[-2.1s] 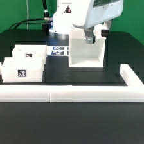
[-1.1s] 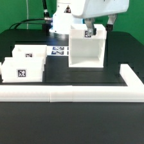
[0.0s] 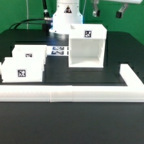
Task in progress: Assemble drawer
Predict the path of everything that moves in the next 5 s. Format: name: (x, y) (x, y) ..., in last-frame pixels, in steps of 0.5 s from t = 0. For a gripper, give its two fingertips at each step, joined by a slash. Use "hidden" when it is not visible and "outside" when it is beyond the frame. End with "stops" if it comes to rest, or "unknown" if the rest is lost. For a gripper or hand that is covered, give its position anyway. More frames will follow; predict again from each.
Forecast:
white drawer housing: (87, 45) (87, 45) (87, 45) (87, 45) (88, 46) (89, 46) (89, 51) (88, 61) (90, 64) (92, 63) (97, 61)
gripper: (98, 16)/(117, 18) (97, 18)/(116, 19) (96, 26)/(115, 26) (94, 32)/(113, 31) (101, 32)/(107, 32) (103, 32)/(104, 32) (105, 35)/(106, 35) (106, 44)/(107, 44) (109, 47)/(111, 47) (112, 47)/(113, 47) (119, 48)/(121, 48)

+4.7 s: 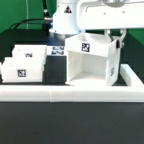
white drawer housing: (93, 61) (100, 61) (104, 59) (111, 61) (116, 65) stops
gripper: (116, 47)/(118, 47) (121, 48)/(122, 48) (120, 48)/(121, 49) (123, 52)/(124, 52) (128, 56)/(129, 57) (126, 55)/(131, 58) (124, 53)/(135, 59) (112, 34)/(131, 37) (95, 36)/(122, 37) (86, 37)/(115, 36) (51, 38)/(77, 36)

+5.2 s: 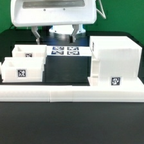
white drawer with knob: (23, 70) (23, 70) (23, 70) (23, 70) (23, 70) (22, 70) (23, 68) (30, 67) (36, 67) (42, 70) (47, 72)
gripper: (43, 43)/(69, 42) (43, 43)/(68, 42) (30, 54)/(53, 54) (27, 67)/(50, 67) (28, 69)/(51, 70) (38, 70)/(40, 70) (39, 70)/(40, 70) (45, 68)/(47, 68) (50, 66)/(51, 66) (53, 68)/(54, 68) (53, 68)/(54, 68)

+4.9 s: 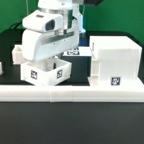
white drawer with knob: (46, 72) (52, 74) (58, 74) (61, 74) (65, 74) (59, 74) (55, 74) (56, 75) (59, 75) (64, 76) (69, 77)
gripper: (52, 68)/(53, 68) (53, 68)/(54, 68) (55, 69)/(55, 68) (58, 71)/(58, 71) (59, 69)/(59, 69) (57, 70)/(57, 69) (48, 69)/(48, 69) (54, 71)/(54, 70) (58, 72)/(58, 71) (63, 72)/(63, 72) (64, 73)/(64, 72)

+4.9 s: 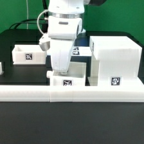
white drawer with knob: (68, 76) (70, 78) (70, 77) (71, 77) (74, 77) (75, 78) stops
gripper: (64, 72)/(64, 72) (65, 75)/(65, 74) (66, 74)/(66, 73) (66, 74)/(66, 74) (66, 74)/(66, 73) (67, 74)/(67, 74) (68, 74)/(68, 74) (67, 75)/(67, 74) stops

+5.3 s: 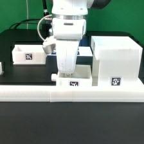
white drawer with knob: (74, 79) (76, 77) (78, 77) (82, 77) (83, 77) (85, 77) (88, 78) stops
gripper: (68, 76)/(68, 75) (68, 74)/(68, 73) (69, 74)/(69, 73) (72, 73)/(72, 73) (74, 74)/(73, 73) (76, 74)/(76, 74) (77, 75)/(77, 74) (78, 70)/(77, 63) (67, 66)/(65, 57) (59, 69)/(56, 60) (53, 76)/(50, 65)

